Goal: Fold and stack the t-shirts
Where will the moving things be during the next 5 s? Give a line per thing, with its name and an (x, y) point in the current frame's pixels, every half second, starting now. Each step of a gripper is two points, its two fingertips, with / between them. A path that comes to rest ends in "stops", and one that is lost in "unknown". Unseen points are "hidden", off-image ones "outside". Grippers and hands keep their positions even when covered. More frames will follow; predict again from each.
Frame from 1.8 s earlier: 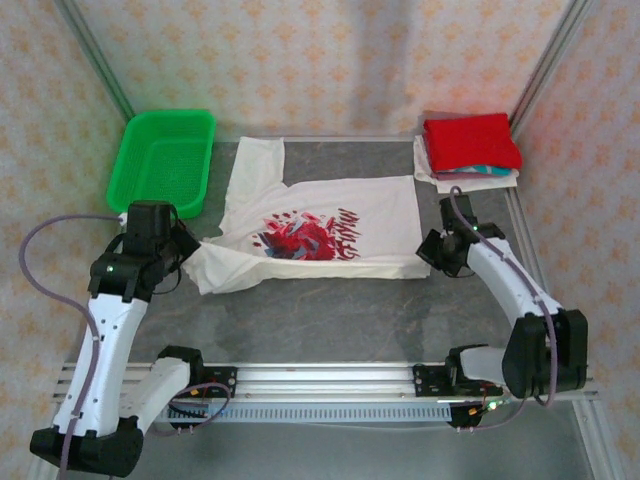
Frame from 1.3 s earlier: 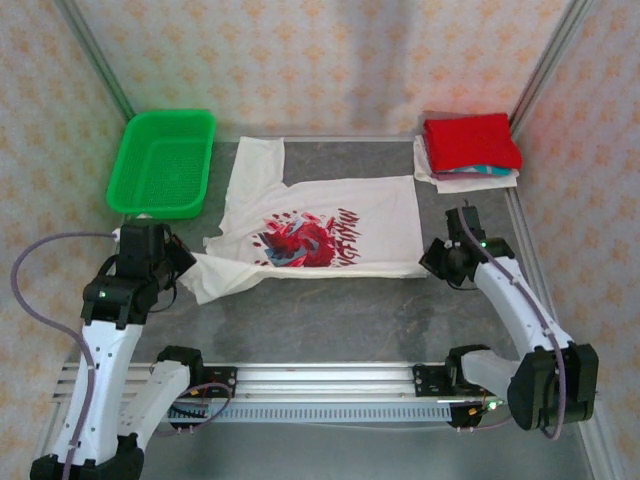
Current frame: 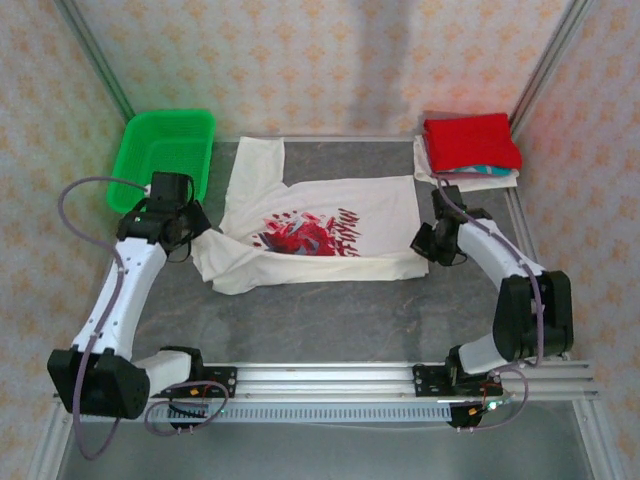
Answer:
robot's left gripper: (195, 222)/(195, 222) (208, 173)/(223, 168) (209, 242)/(226, 237) (221, 267)/(224, 267) (208, 271)/(210, 271) (203, 229)/(218, 223) (211, 246)/(225, 240) (216, 249)/(218, 249) (224, 220)/(224, 220) (264, 185)/(264, 185) (267, 186)/(286, 188)
robot's right gripper: (420, 253)/(420, 253) (417, 232)/(426, 236) (413, 250)/(428, 256) (417, 266)/(421, 267) (415, 263)/(423, 266) (415, 238)/(436, 244) (385, 225)/(407, 228) (382, 229)/(405, 232) stops

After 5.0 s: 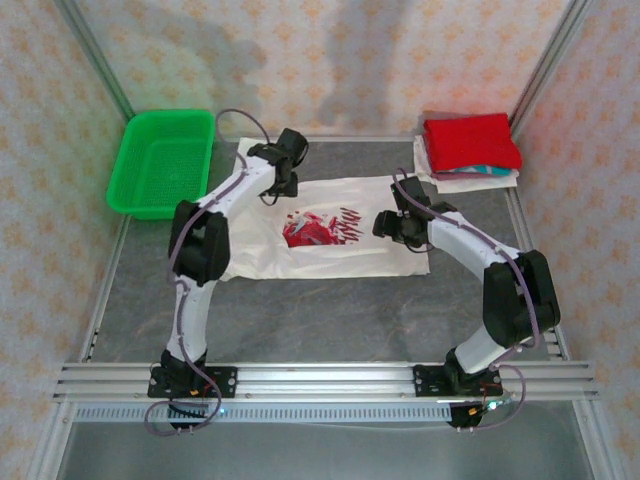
white t-shirt with red print: (314, 221) (314, 221) (314, 220) (314, 219) (314, 218) (314, 218) (313, 229) (312, 239) (312, 240) (312, 240) (318, 243)
robot's left gripper: (268, 186)/(287, 188) (204, 240)/(223, 235) (216, 266)/(224, 263) (210, 267)/(214, 266) (202, 245)/(218, 239) (234, 257)/(245, 253) (231, 268)/(243, 263) (221, 242)/(236, 236) (253, 148)/(270, 145) (267, 170)/(283, 169) (262, 188)/(280, 186)
robot's right gripper: (379, 231)/(401, 234) (325, 245)/(344, 240) (313, 257)/(330, 250) (329, 248)/(347, 245) (327, 237)/(349, 236) (370, 242)/(387, 246) (378, 263)/(396, 264) (367, 257)/(390, 260) (370, 188)/(390, 192) (376, 214)/(394, 217) (391, 228)/(410, 233)

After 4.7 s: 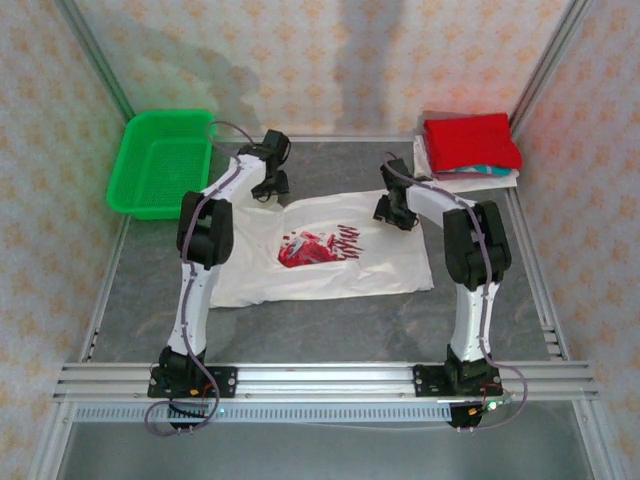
white t-shirt with red print: (313, 241) (321, 244) (329, 246) stops
robot's left gripper: (265, 189)/(281, 188) (262, 159)/(281, 156) (261, 159)/(279, 155) (253, 143)/(271, 135) (262, 149)/(270, 144) (271, 147)/(271, 147) (268, 124)/(272, 123) (256, 138)/(276, 131) (263, 151)/(280, 145) (275, 152)/(282, 149) (284, 151)/(284, 151)
robot's right gripper: (381, 218)/(399, 222) (400, 228)/(419, 234) (407, 235)/(426, 242) (404, 239)/(423, 245) (401, 229)/(419, 236) (400, 220)/(418, 228) (398, 211)/(416, 218) (397, 211)/(414, 219) (394, 211)/(411, 219) (391, 210)/(408, 219) (396, 211)/(414, 220)

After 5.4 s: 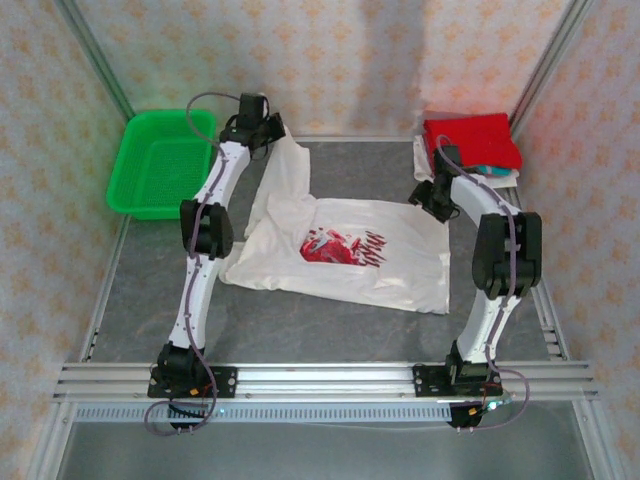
white t-shirt with red print: (334, 241) (335, 241) (336, 241) (332, 233) (328, 224) (326, 219) (327, 220) (327, 222) (326, 227) (327, 232) (328, 238)
robot's left gripper: (280, 124)/(280, 124) (278, 120)/(278, 120) (268, 138)/(268, 138) (238, 132)/(238, 132) (250, 114)/(250, 114) (243, 123)/(243, 123) (235, 135)/(235, 135) (225, 136)/(225, 136) (220, 151)/(220, 151) (214, 165)/(214, 165) (213, 198)/(213, 198)
robot's right gripper: (414, 204)/(433, 212) (435, 207)/(455, 216) (433, 213)/(441, 216) (407, 200)/(408, 200) (419, 182)/(420, 182) (425, 191)/(426, 191) (426, 192)/(429, 192) (429, 194)/(432, 195) (429, 201)/(432, 202) (432, 213)/(436, 215) (435, 221)/(442, 224)

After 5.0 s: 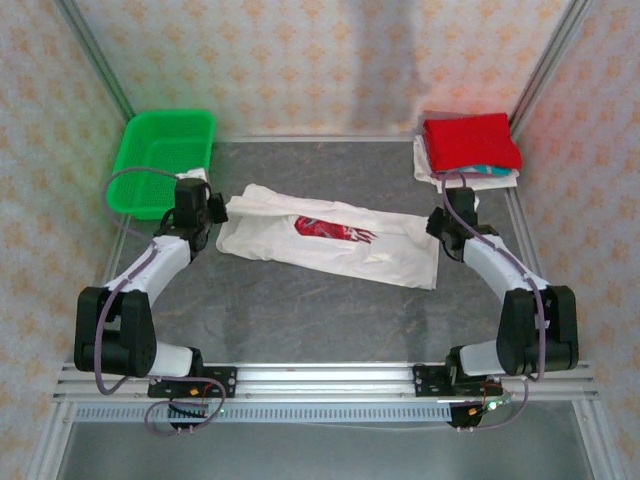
robot's left gripper: (213, 197)/(213, 197) (218, 204)/(218, 204) (219, 204)/(219, 204) (219, 205)/(219, 205) (219, 206)/(219, 206) (217, 202)/(217, 202) (211, 220)/(219, 218) (241, 197)/(260, 198) (241, 197)/(254, 196) (243, 199)/(243, 199) (234, 202)/(250, 200)
robot's right gripper: (435, 221)/(442, 224) (413, 221)/(426, 226) (400, 226)/(415, 228) (408, 232)/(414, 232) (416, 228)/(416, 228) (421, 230)/(422, 230) (414, 238)/(421, 239) (398, 222)/(406, 224) stops

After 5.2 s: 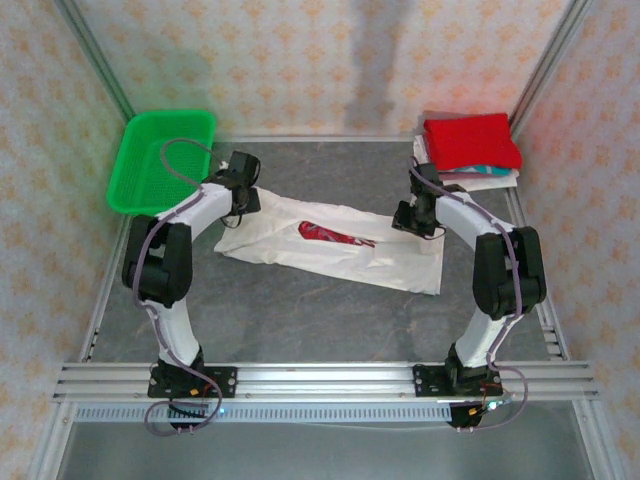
white t-shirt with red print: (331, 242) (331, 242) (331, 244) (332, 247) (332, 247) (333, 247) (336, 248) (341, 253) stops
robot's left gripper: (233, 203)/(251, 201) (239, 206)/(240, 206) (240, 223)/(240, 223) (232, 264)/(246, 264) (249, 223)/(265, 222) (259, 245)/(276, 247) (259, 250)/(259, 250) (254, 253)/(254, 253) (252, 257)/(252, 257) (253, 253)/(253, 253) (270, 265)/(270, 265)
robot's right gripper: (397, 226)/(407, 228) (397, 227)/(407, 228) (396, 228)/(407, 230) (398, 226)/(412, 228) (413, 228)/(425, 234) (411, 234)/(422, 241) (421, 234)/(421, 234) (434, 228)/(441, 233) (437, 250)/(444, 255) (442, 260)/(447, 263) (443, 259)/(448, 262)

